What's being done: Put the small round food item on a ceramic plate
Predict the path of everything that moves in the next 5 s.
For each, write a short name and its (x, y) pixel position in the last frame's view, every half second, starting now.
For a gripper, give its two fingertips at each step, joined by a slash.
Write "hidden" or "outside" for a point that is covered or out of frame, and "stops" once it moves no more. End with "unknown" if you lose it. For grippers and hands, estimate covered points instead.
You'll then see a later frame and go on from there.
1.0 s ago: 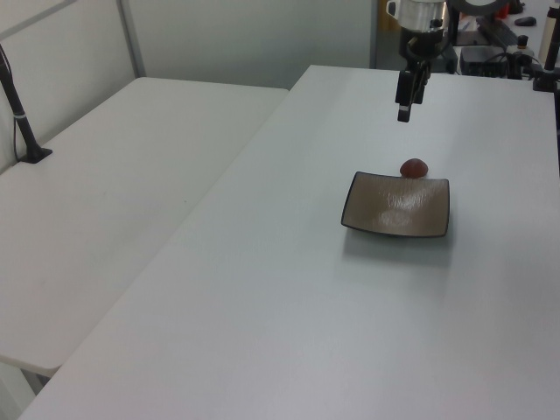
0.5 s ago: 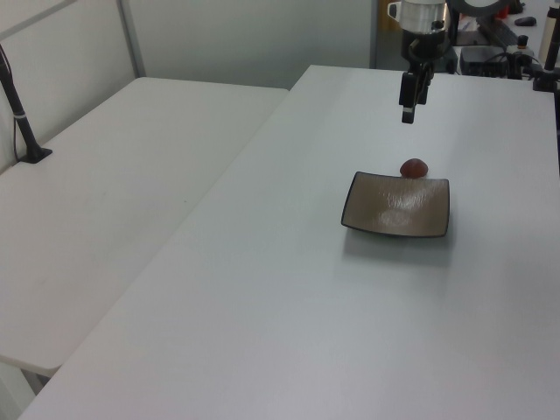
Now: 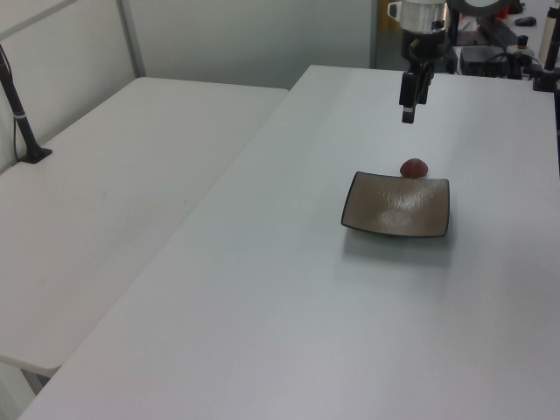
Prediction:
small round reddish-brown food item: (414, 169) (414, 169) (414, 169) (414, 169) (414, 169) (414, 169) (413, 169) (411, 163) (397, 153) (390, 191) (383, 211)
gripper: (421, 105)/(409, 123) (420, 105)/(411, 123) (420, 95)/(421, 113) (426, 102)/(432, 120) (423, 122)/(431, 144) (419, 137)/(427, 159) (413, 164)/(420, 180) (414, 167)/(415, 172) (400, 154)/(400, 157) (390, 181)/(387, 188) (393, 175)/(386, 195)

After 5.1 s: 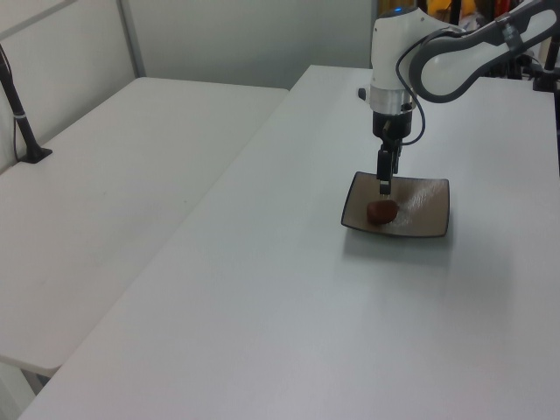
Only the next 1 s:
gripper: (394, 175)/(387, 194) (394, 138)/(380, 156) (411, 113)/(397, 131)

